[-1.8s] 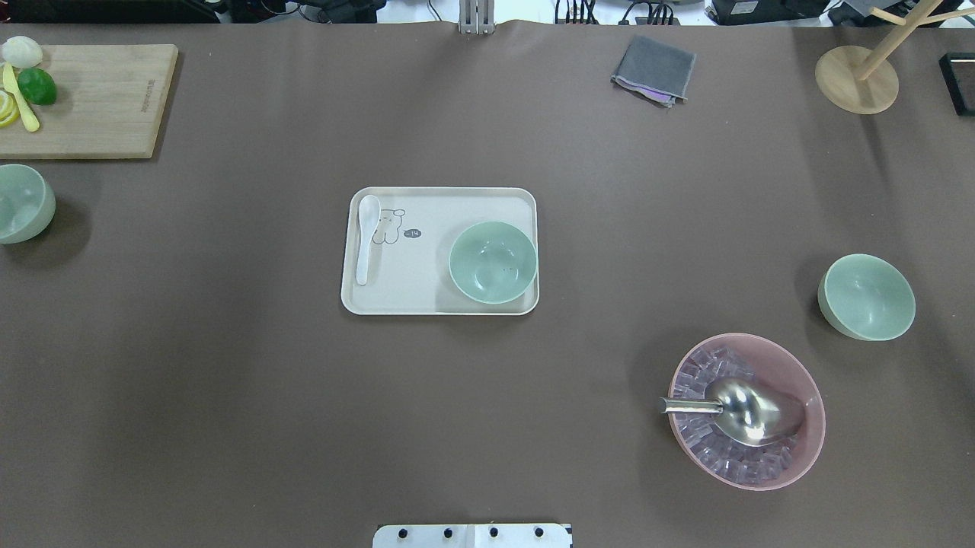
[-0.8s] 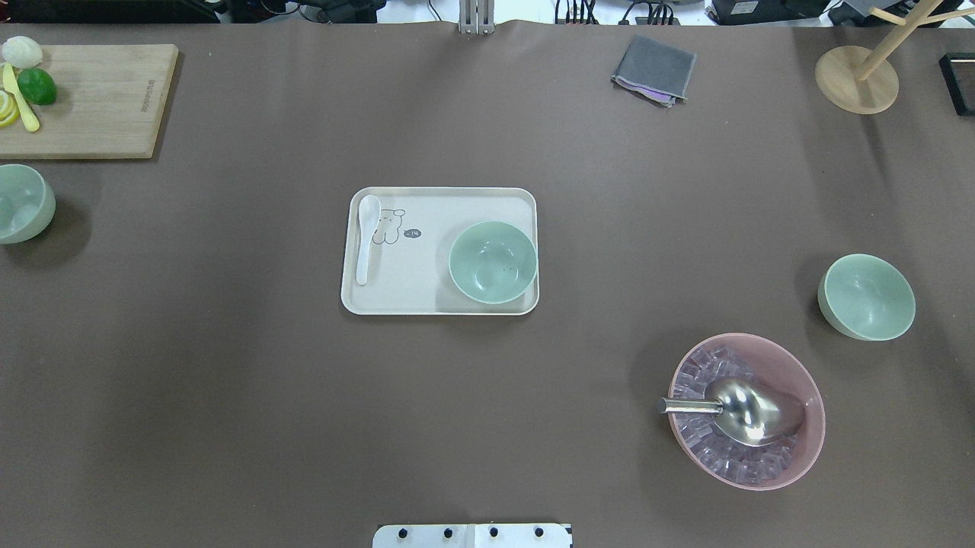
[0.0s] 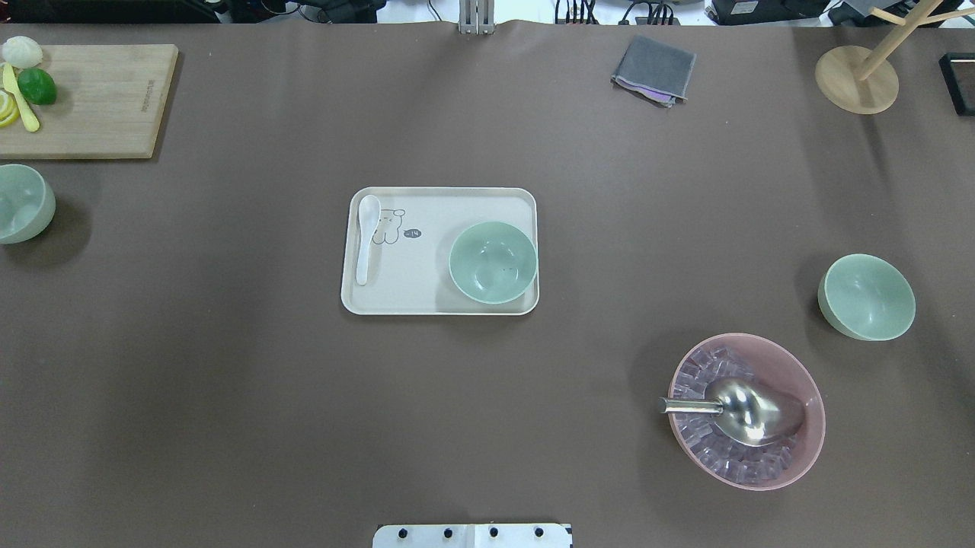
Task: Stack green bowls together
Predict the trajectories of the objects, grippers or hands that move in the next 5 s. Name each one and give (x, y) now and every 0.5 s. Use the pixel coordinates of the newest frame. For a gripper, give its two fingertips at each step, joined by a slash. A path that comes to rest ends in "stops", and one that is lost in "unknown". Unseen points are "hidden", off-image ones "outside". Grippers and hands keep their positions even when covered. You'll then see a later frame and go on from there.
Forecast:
robot's right gripper: outside outside outside outside outside outside outside outside (946, 185)/outside (903, 223)/(958, 225) (888, 260)/(941, 260)

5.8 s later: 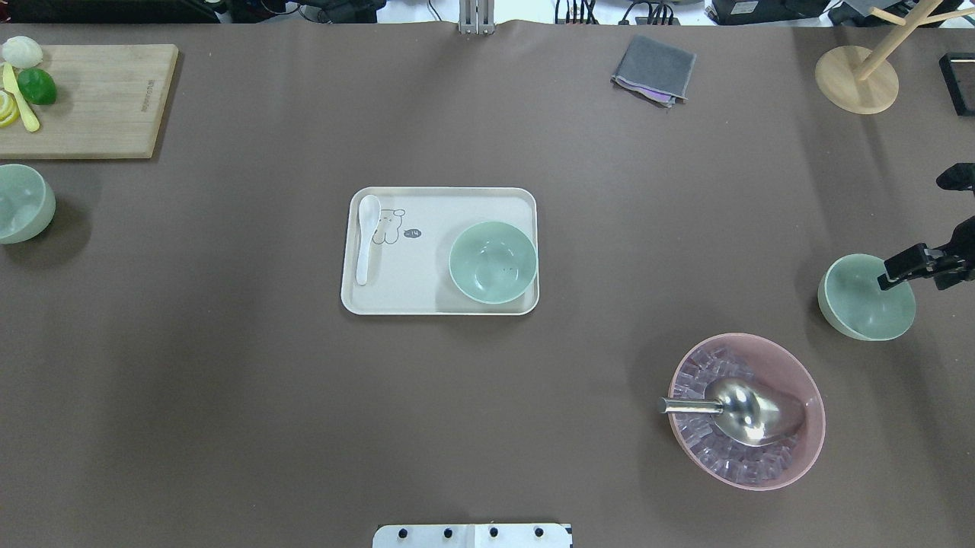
light green bowl: (865, 297) (865, 297) (865, 297) (865, 297) (864, 297) (864, 297) (866, 291) (865, 273) (861, 247) (858, 220) (846, 201)
robot's right gripper: (883, 284)/(935, 284) (883, 291)/(930, 290) (890, 293)/(916, 292) (895, 293)/(910, 293) (898, 293)/(907, 292) (900, 293)/(907, 293) (904, 290)/(906, 290) (915, 275)/(917, 275) (916, 253)/(919, 253) (902, 224)/(905, 225) (891, 203)/(894, 204)

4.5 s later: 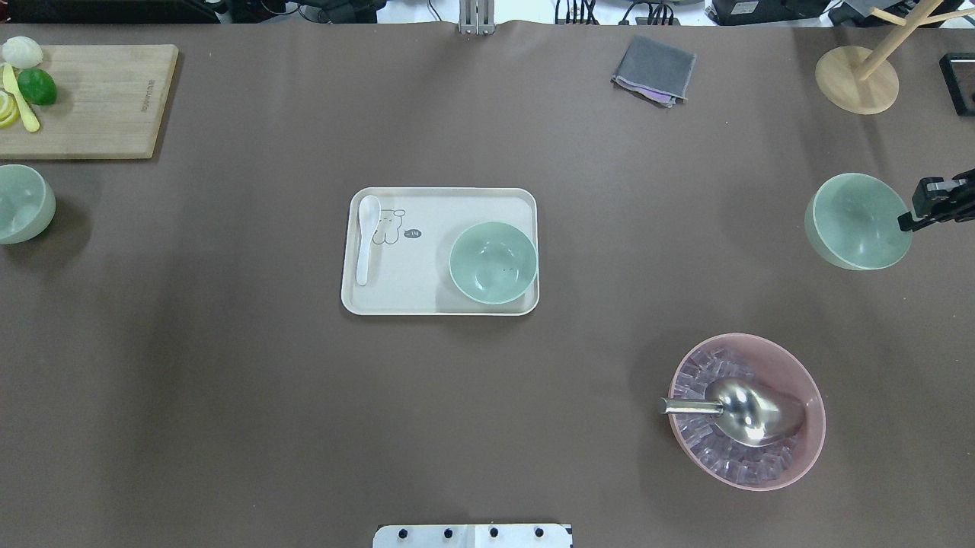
light green bowl: (858, 221) (846, 201) (838, 188) (831, 179) stops
light green bowl: (8, 204) (8, 204) (8, 204) (8, 204) (8, 204) (8, 204) (6, 205) (3, 208) (5, 205) (15, 194) (36, 164)
robot's right gripper: (902, 225)/(905, 225) (891, 203)/(894, 204) (882, 190)/(885, 191) (876, 183)/(879, 183) stops

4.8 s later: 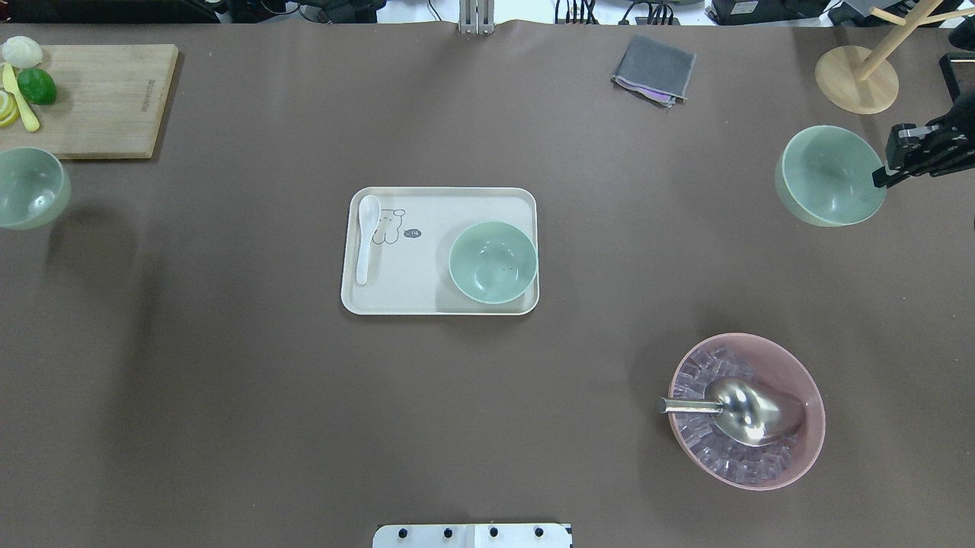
light green bowl: (830, 175) (833, 178) (833, 178) (832, 177) (826, 172) (811, 172) (796, 172) stops
light green bowl: (20, 187) (56, 136) (146, 127) (236, 127) (300, 140) (388, 183) (476, 225) (495, 237) (498, 243) (497, 253) (501, 260)
robot's left gripper: outside outside (90, 134)/(92, 133) (204, 146)/(207, 145) (295, 167)/(298, 165) (394, 205)/(396, 204) (441, 244)/(443, 243) (454, 253)/(457, 252) (451, 255)/(454, 253) (448, 261)/(451, 260) (453, 270)/(456, 269)
robot's right gripper: (877, 181)/(879, 181) (879, 183)/(882, 183) (881, 184)/(884, 185) (879, 182)/(882, 183) (872, 179)/(875, 179) (863, 182)/(866, 183) (842, 180)/(845, 180) stops

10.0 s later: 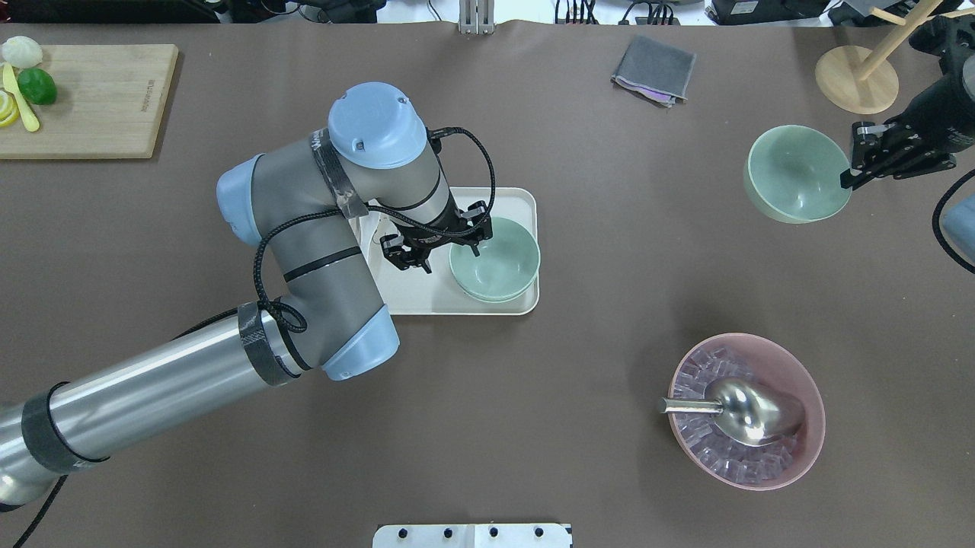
light green bowl: (798, 174) (790, 165) (770, 142) (652, 170) (560, 197) (525, 214) (507, 229) (499, 237) (494, 242) (494, 246) (494, 250)
robot's left gripper: (435, 266)/(468, 255) (391, 234)/(450, 209) (310, 202)/(370, 182) (214, 158)/(277, 147) (171, 146)/(236, 136) stops
robot's right gripper: (844, 182)/(847, 182) (834, 170)/(837, 171) (783, 137)/(786, 138) (690, 165)/(693, 166) (611, 202)/(614, 203) (567, 222)/(570, 222) (553, 231)/(555, 231) (545, 240)/(547, 241) (541, 243)/(544, 243) (540, 247)/(543, 247) (540, 251)/(542, 251)

